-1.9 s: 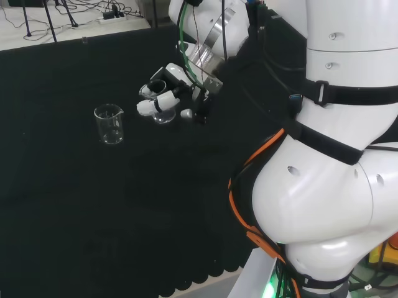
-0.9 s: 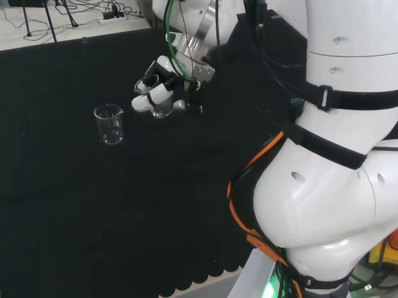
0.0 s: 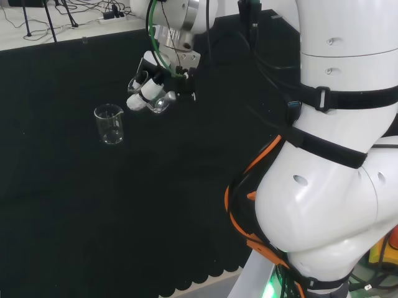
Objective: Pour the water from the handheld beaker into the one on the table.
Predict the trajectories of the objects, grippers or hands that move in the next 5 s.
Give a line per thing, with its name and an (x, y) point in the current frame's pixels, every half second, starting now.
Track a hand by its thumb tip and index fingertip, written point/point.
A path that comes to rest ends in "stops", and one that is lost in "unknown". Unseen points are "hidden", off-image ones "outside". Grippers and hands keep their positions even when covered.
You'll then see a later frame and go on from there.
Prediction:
clear glass beaker: (149, 92) (147, 91) (145, 94) (143, 97) (141, 99) (138, 99) (135, 99) (132, 99) (130, 99) stops
white and black robot hand: (131, 104)/(135, 84) (131, 103)/(134, 84) (130, 107)/(131, 87) (129, 111)/(129, 91) (128, 114)/(127, 94) (125, 115)/(124, 95) (122, 115)/(121, 95) (120, 115)/(119, 95) (119, 116)/(118, 95) stops

